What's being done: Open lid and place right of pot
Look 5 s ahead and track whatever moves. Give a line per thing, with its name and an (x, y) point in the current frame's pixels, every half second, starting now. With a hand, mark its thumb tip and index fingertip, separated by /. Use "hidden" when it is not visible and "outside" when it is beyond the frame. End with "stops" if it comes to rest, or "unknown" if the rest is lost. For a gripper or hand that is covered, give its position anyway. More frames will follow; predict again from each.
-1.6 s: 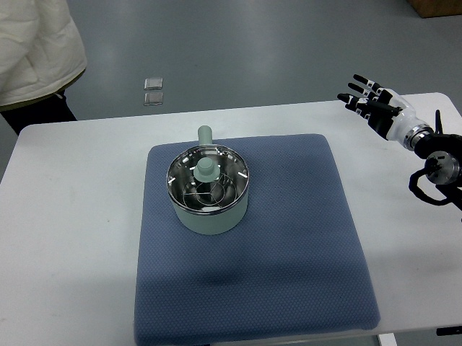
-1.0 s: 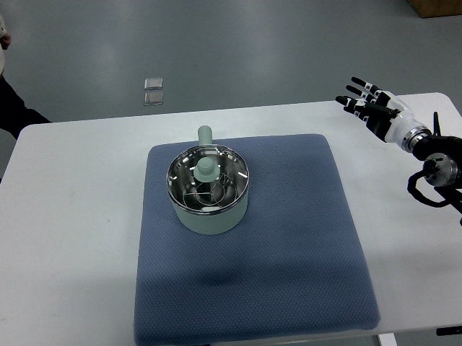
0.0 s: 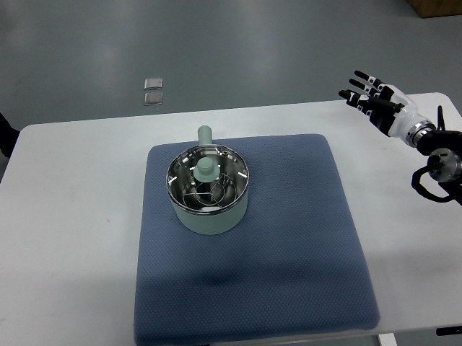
white and black robot hand: (339, 93)/(355, 72) (308, 106)/(302, 69) (277, 118)/(248, 66) (243, 144)/(193, 100) (224, 170)/(170, 146) (217, 174)/(171, 160) (212, 169)/(176, 161) (207, 164)/(181, 161) (213, 164)/(188, 160) (218, 164)/(187, 158) (219, 169)/(188, 163)

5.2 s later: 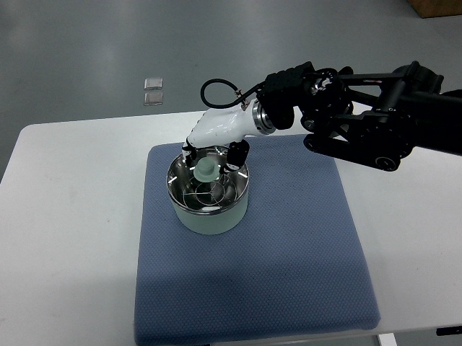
white and black robot hand: (219, 171)/(189, 166) (219, 171)/(190, 167) (217, 172)/(189, 168) (216, 171)/(191, 168) (218, 167)/(196, 167) (217, 168)/(196, 168) (217, 170)/(195, 169) (217, 170)/(196, 170) (217, 170)/(197, 171) (218, 171)/(198, 171) (221, 162)/(201, 162)

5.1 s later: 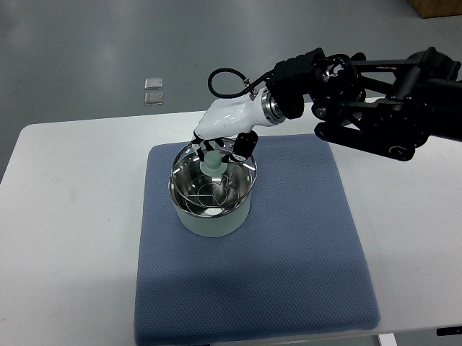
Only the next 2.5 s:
glass lid with green knob: (214, 172) (244, 179) (273, 186) (302, 192) stops
white and black robot hand: (222, 160)/(202, 160) (252, 168)/(233, 167) (282, 176)/(264, 173) (311, 184)/(295, 179) (309, 143)/(293, 108) (308, 110)/(292, 50)

